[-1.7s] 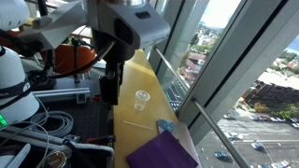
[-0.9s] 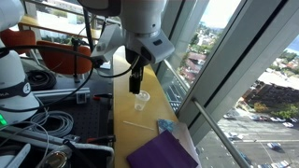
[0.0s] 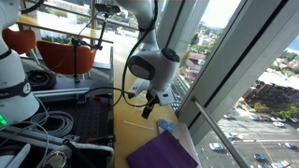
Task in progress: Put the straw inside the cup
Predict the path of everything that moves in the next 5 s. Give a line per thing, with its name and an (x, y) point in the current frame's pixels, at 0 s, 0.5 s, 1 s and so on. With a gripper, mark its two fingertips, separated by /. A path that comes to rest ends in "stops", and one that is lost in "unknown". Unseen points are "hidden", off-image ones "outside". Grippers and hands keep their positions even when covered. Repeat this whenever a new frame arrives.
clear plastic straw: (139, 126) (139, 126) (139, 126) (139, 126) (139, 126) (139, 128) (139, 119) (138, 101) (138, 82) (137, 65) (138, 72)
gripper: (145, 117)/(151, 105) (139, 126)/(144, 114) (136, 129)/(140, 117) (135, 131)/(138, 119) (136, 131)/(137, 124) (137, 128)/(137, 128) (135, 122)/(135, 122) (134, 99)/(134, 99) (126, 71)/(126, 71) (134, 61)/(134, 61) (141, 66)/(141, 66)

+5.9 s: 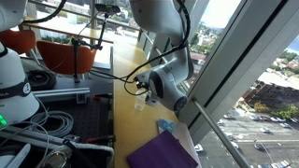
clear plastic straw: (139, 84) (138, 87) (138, 88) (139, 90) (139, 91) (139, 90) (139, 89) (141, 89) stops

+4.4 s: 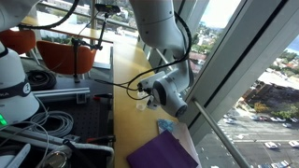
clear plastic straw: (141, 88) (142, 88) (141, 91) (141, 89) (142, 89) (143, 90) (146, 94) (146, 99) stops
gripper: (140, 81)/(141, 81) (142, 82)/(142, 82) (140, 84)/(140, 84) (140, 83)/(141, 83) (142, 82)/(142, 82) (143, 84)/(143, 84) (146, 88)/(146, 88) (145, 88)/(152, 86) (142, 74)/(153, 69) (130, 67)/(138, 59) (129, 77)/(132, 65)

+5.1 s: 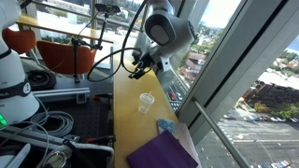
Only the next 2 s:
gripper: (130, 77)/(133, 65) (142, 81)/(139, 68) (154, 80)/(147, 69) (159, 80)/(151, 70) (160, 82)/(151, 72)

